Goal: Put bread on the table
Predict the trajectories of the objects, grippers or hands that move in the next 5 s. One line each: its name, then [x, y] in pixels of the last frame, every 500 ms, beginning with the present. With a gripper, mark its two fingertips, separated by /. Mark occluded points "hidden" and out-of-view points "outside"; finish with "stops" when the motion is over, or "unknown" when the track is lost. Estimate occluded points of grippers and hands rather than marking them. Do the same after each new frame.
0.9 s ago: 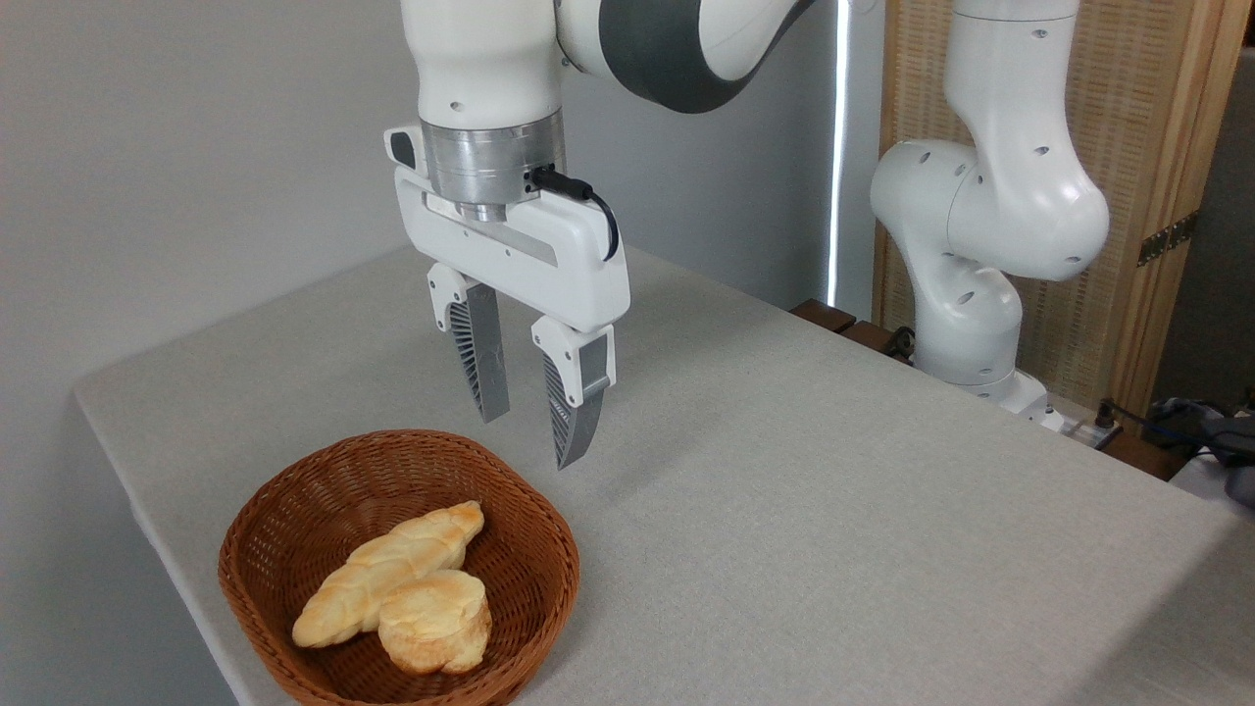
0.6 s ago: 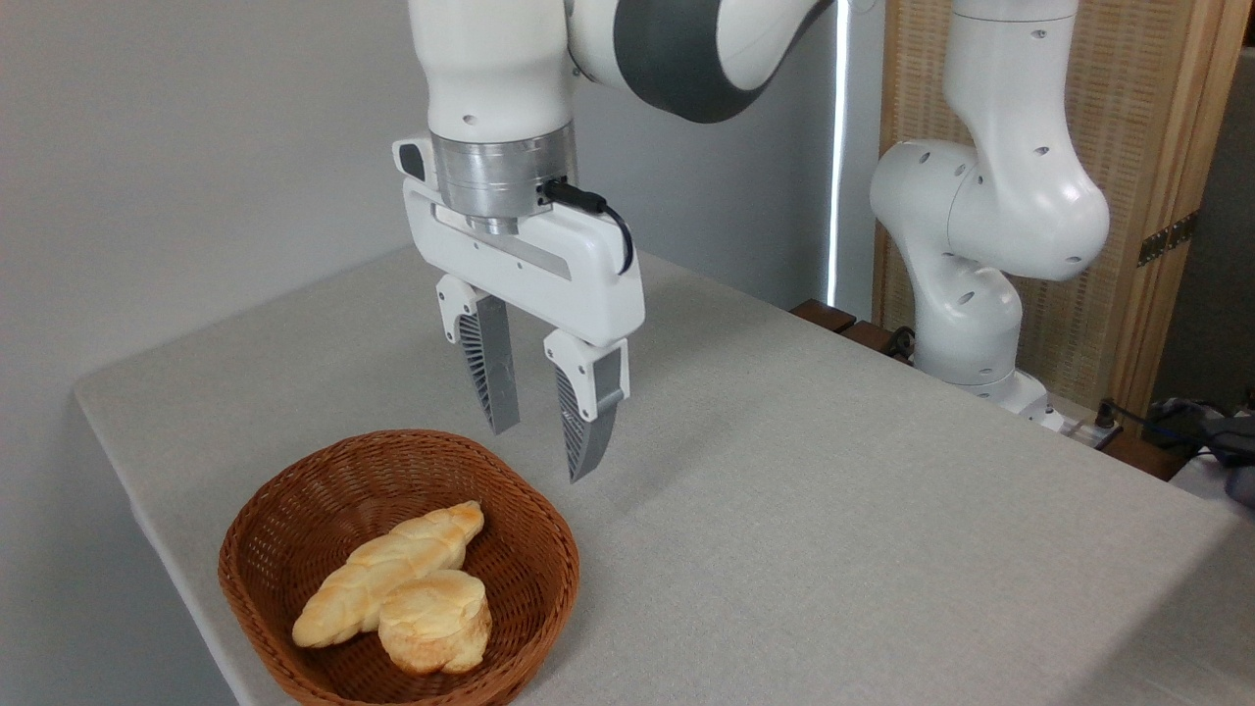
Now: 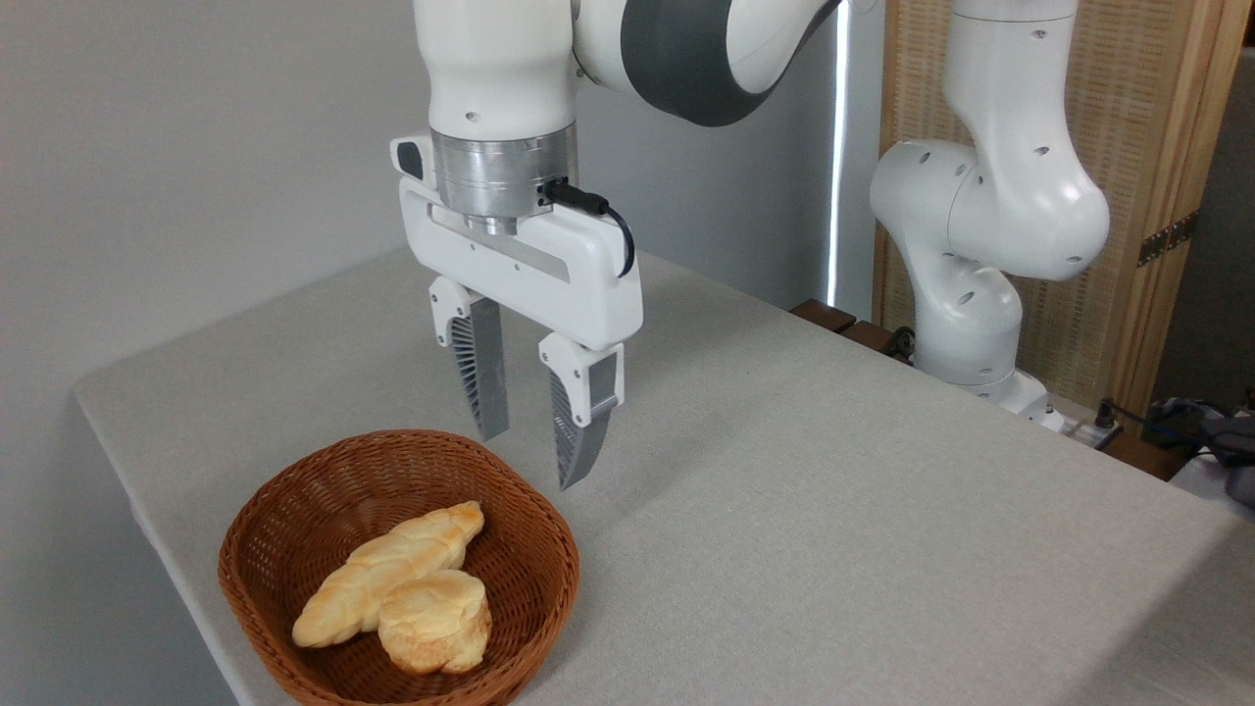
robot gripper: [490, 437]/[567, 488] [437, 482]/[510, 541] [409, 540]/[481, 602] [399, 578]/[469, 641] [397, 585]/[463, 651] [409, 599]/[468, 665] [418, 607]/[463, 662] [420, 611]/[457, 658] [421, 613]/[455, 658] [420, 613]/[451, 655] [413, 605]/[443, 645]

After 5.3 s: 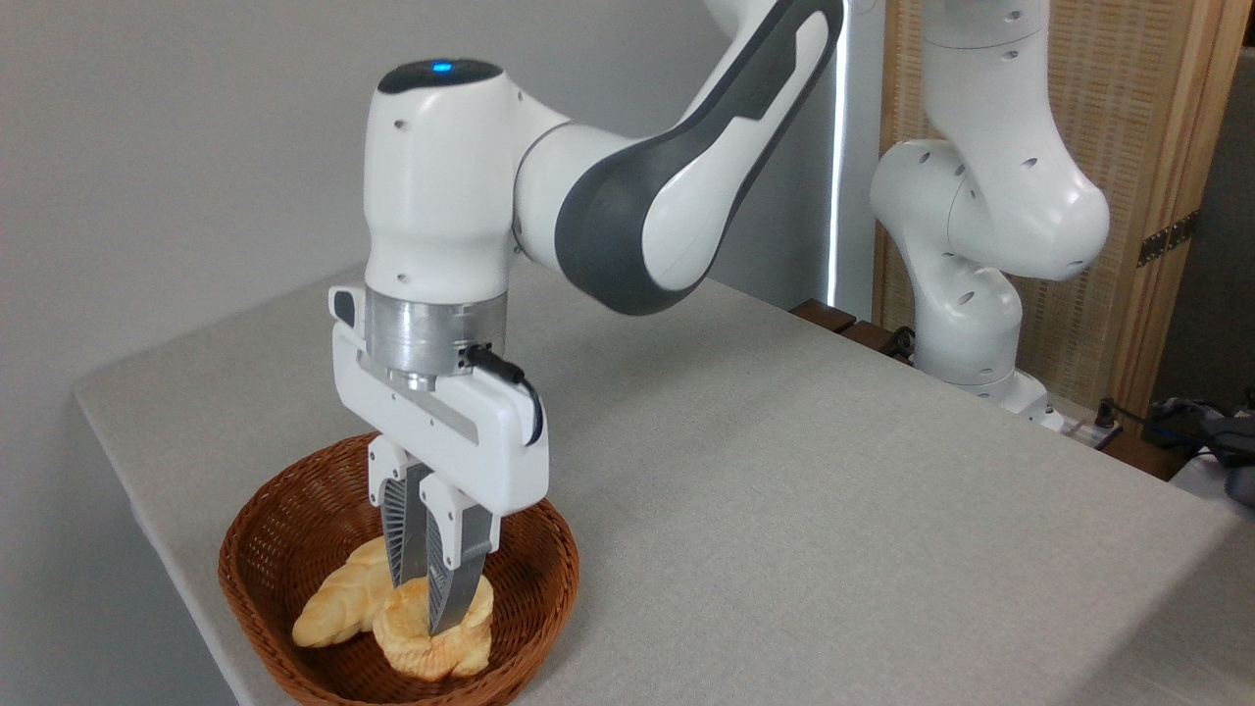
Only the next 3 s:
round golden bread roll: [433, 628] [491, 586] [549, 534] [604, 485] [640, 461] stops
robot gripper: [406, 594]/[437, 635] [460, 554]/[500, 595] [517, 506]/[560, 544] [571, 460]/[615, 495] [607, 438]/[652, 471] [602, 435]/[656, 473] [578, 424]/[643, 469]

